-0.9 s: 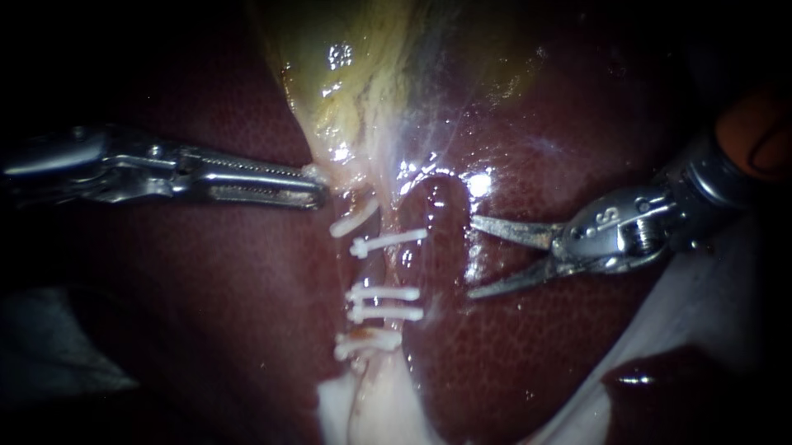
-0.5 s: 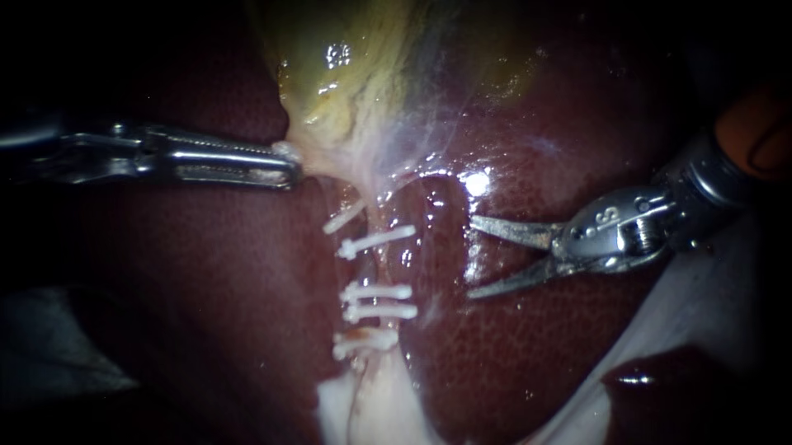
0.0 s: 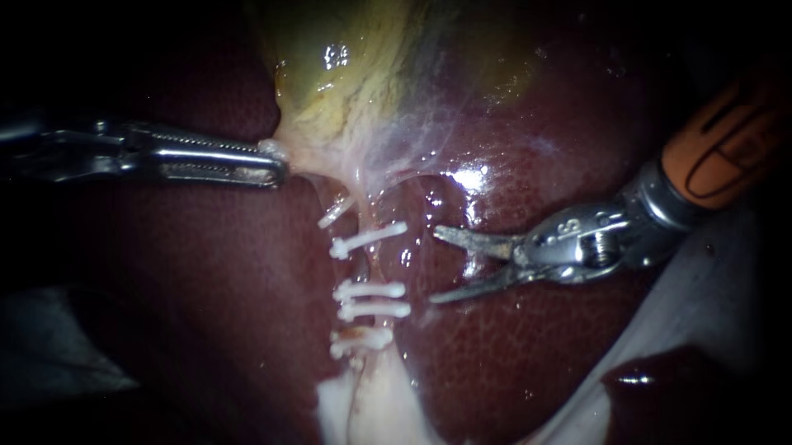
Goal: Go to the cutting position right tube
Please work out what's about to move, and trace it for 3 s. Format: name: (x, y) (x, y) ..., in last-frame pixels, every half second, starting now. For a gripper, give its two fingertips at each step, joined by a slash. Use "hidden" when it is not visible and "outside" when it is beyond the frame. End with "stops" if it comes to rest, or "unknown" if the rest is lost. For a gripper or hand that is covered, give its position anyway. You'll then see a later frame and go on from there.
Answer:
thin clipped tube (cystic artery): (374, 266) (375, 266) (370, 266) (365, 266) (356, 265) (345, 264) (339, 263)
right gripper: (436, 231)/(429, 299) (417, 241)/(416, 295) (394, 250)/(387, 300) (371, 259)/(358, 305) (340, 259)/(329, 303) (304, 253)/(300, 297) (282, 250)/(282, 293)

